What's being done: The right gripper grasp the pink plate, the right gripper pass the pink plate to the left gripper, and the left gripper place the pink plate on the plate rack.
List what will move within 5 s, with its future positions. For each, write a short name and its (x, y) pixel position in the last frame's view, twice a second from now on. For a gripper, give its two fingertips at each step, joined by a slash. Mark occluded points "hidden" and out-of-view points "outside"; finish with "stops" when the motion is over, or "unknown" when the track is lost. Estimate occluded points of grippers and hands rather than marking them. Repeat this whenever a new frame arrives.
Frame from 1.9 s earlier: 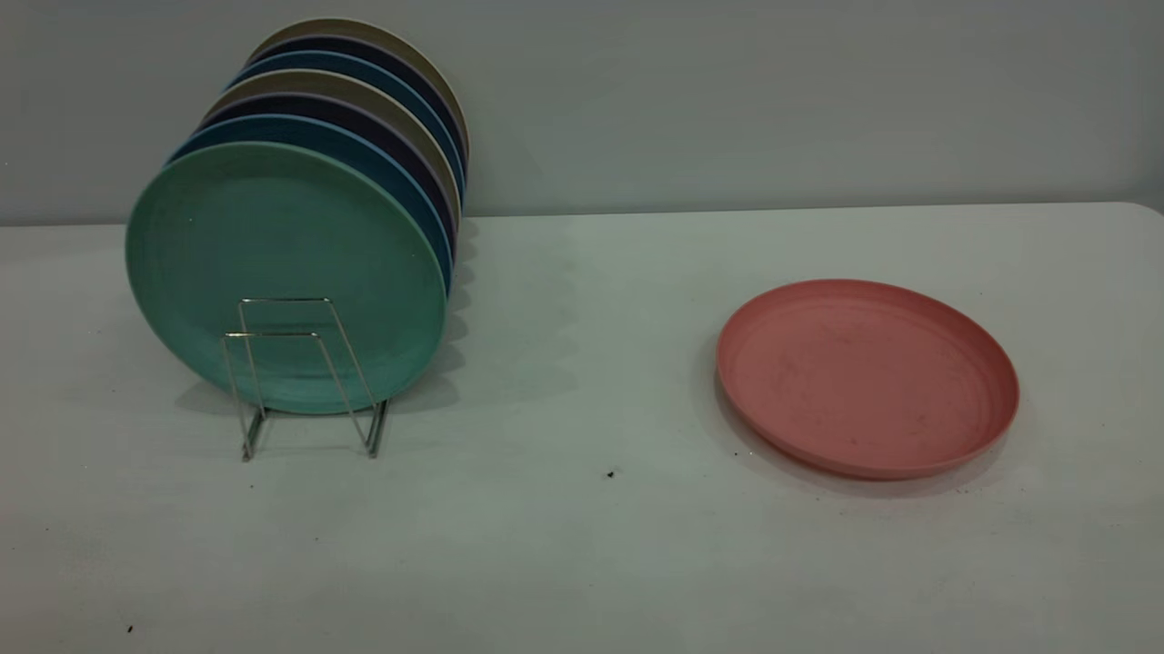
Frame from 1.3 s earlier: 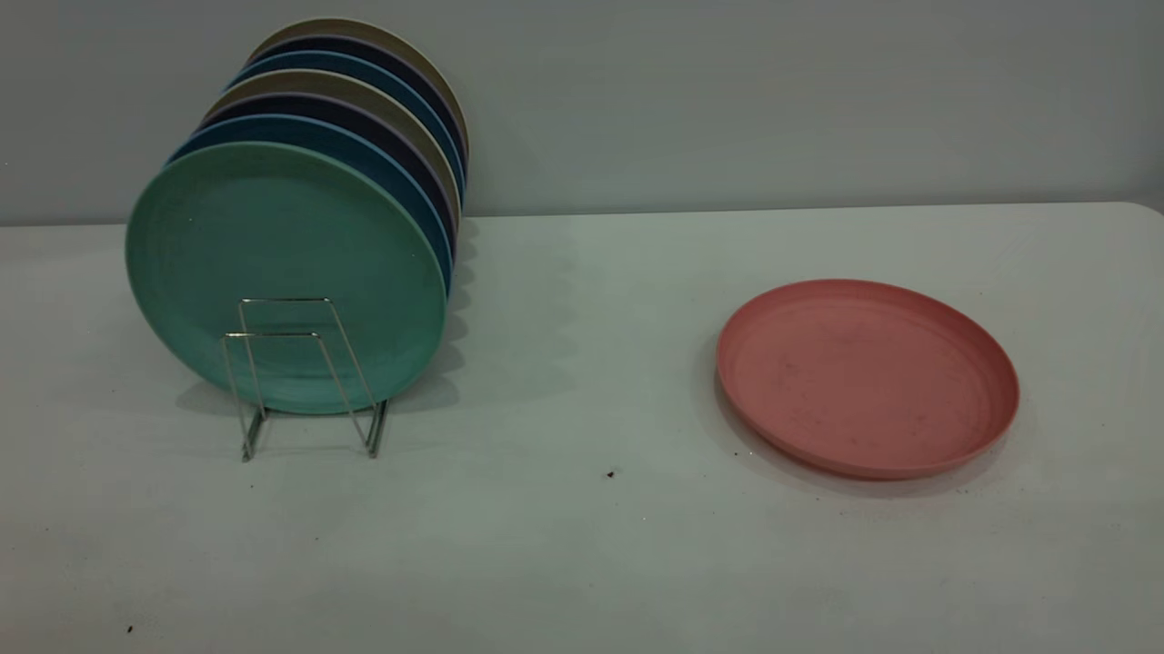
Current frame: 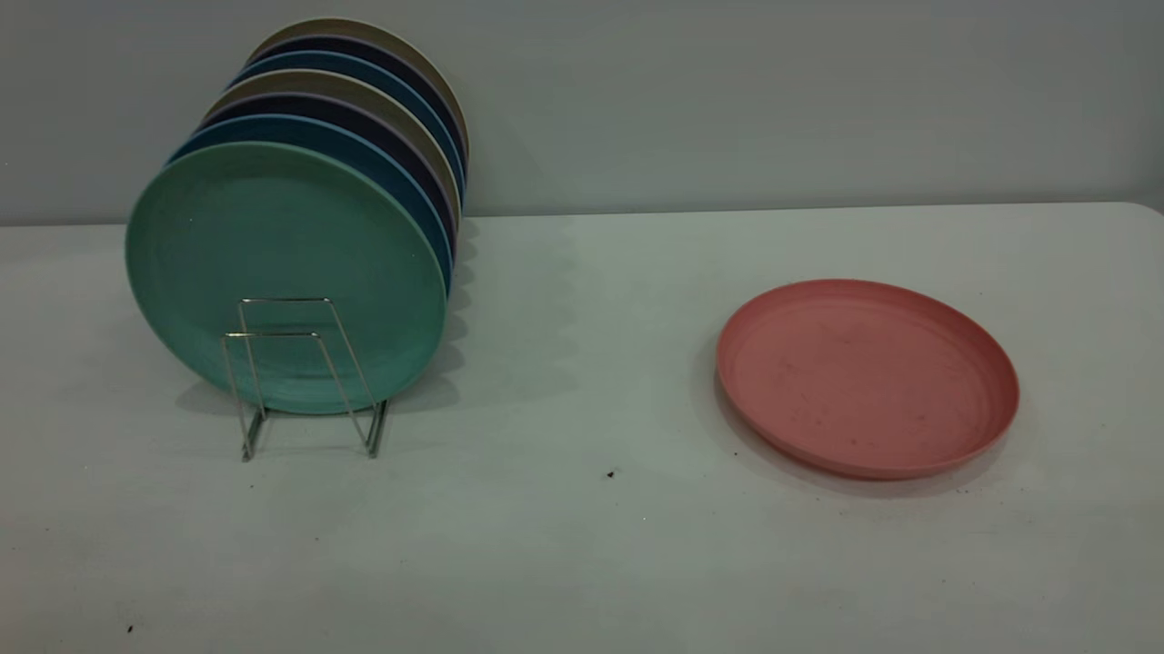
pink plate: (868, 378) (868, 378) (868, 378) (868, 378) (868, 378) (868, 378) (868, 378) (860, 382) (856, 370) (841, 347) (761, 366)
robot's left gripper: outside outside outside outside/(43, 166) outside/(45, 165) outside/(43, 194) outside/(42, 197) outside/(42, 198) (1, 235)/(46, 203) (210, 249)/(246, 204) (328, 313)/(356, 271)
robot's right gripper: outside outside (1135, 195)/outside (982, 257)/(1027, 284) (1012, 338)/(1052, 365) (1001, 363)/(1042, 385) (994, 374)/(1034, 399) (957, 391)/(987, 409) (972, 398)/(973, 398) (971, 340)/(972, 341) (884, 359)/(885, 360)

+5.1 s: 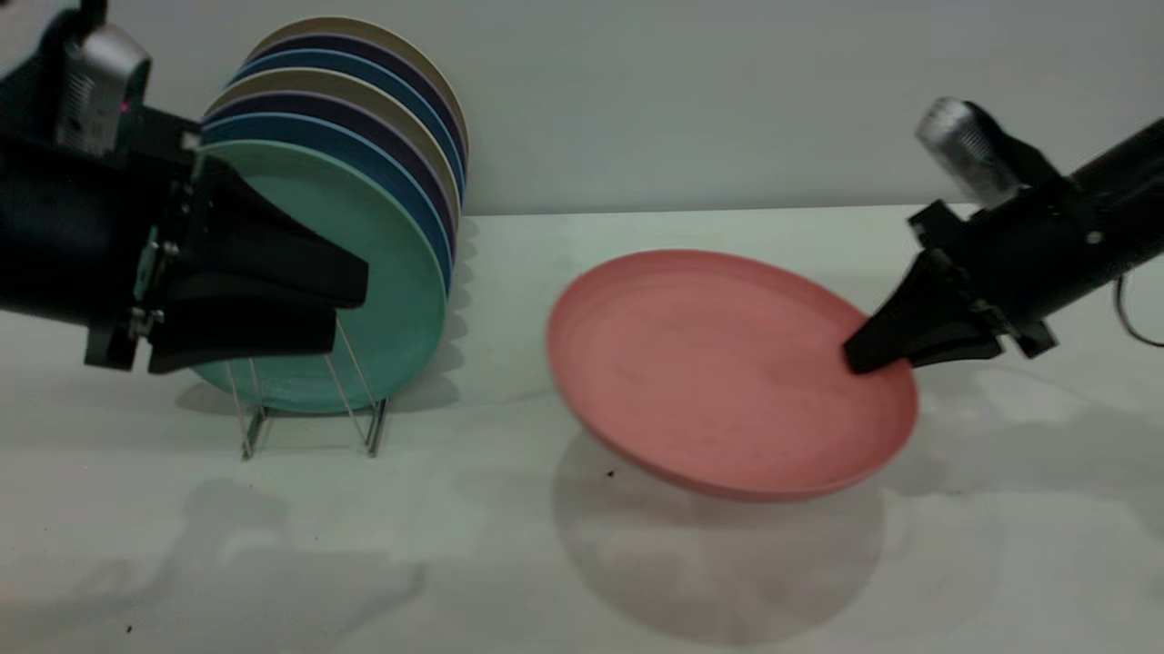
pink plate: (733, 374) (586, 367) (484, 349) (447, 351) (393, 341) (324, 290) (255, 219) (189, 151) (184, 157) (188, 188) (202, 225)
robot's left gripper: (335, 332)/(363, 289) (339, 329)/(367, 286) (339, 323)/(367, 281) (339, 317)/(349, 303) (336, 307)/(345, 299) (251, 129)/(258, 136) (200, 84)/(197, 101) (191, 31)/(191, 49) (185, 26)/(186, 44) (198, 70)/(198, 87) (219, 158)/(218, 174)
robot's right gripper: (853, 365)/(854, 366) (725, 341)/(726, 342) (643, 329)/(644, 330) (595, 315)/(603, 321) (675, 265)/(708, 312) (884, 279)/(915, 325) (901, 302)/(936, 345) stops

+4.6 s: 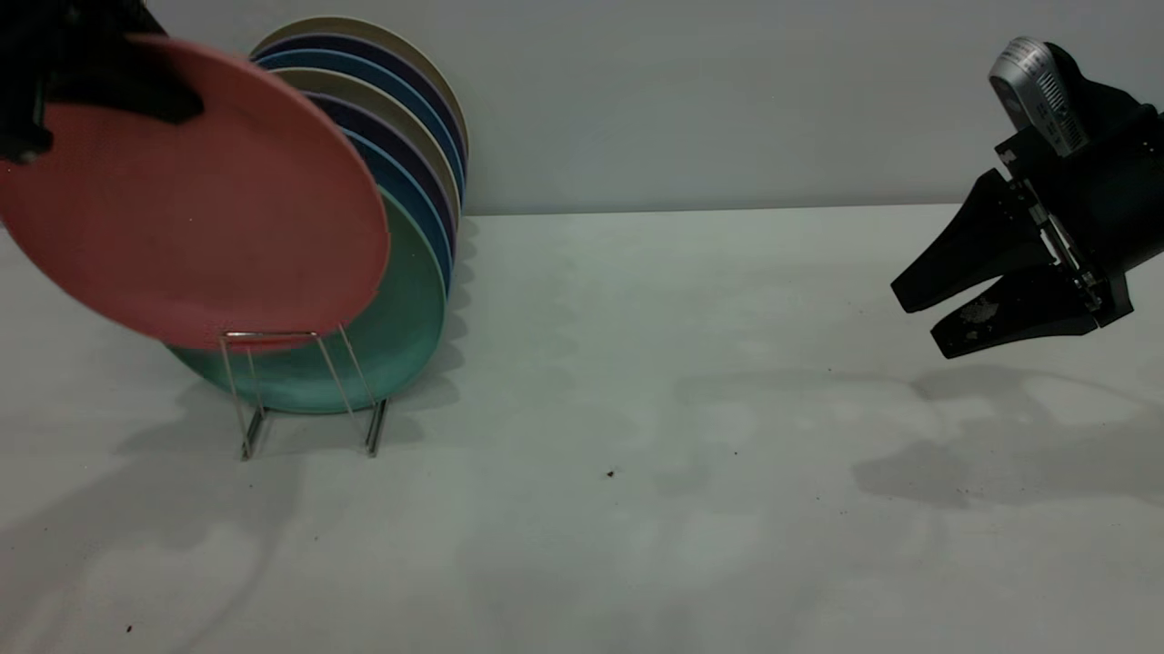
pink plate: (189, 193) (204, 230) (218, 267) (236, 274) (262, 301) (278, 286) (258, 307) (280, 311) stops
robot's left gripper: (202, 83)/(202, 100) (222, 166)/(221, 182) (236, 173)/(236, 188) (246, 161)/(248, 183) (248, 150)/(253, 184) (231, 16)/(247, 70) (208, 6)/(238, 60) (119, 61)/(184, 50) outside outside outside
robot's right gripper: (902, 303)/(937, 345) (902, 303)/(936, 346) (902, 303)/(937, 346) (902, 304)/(937, 346) (902, 304)/(937, 346) (902, 304)/(938, 346) (907, 313)/(945, 355) (1061, 326)/(1127, 338) (1086, 123)/outside outside outside

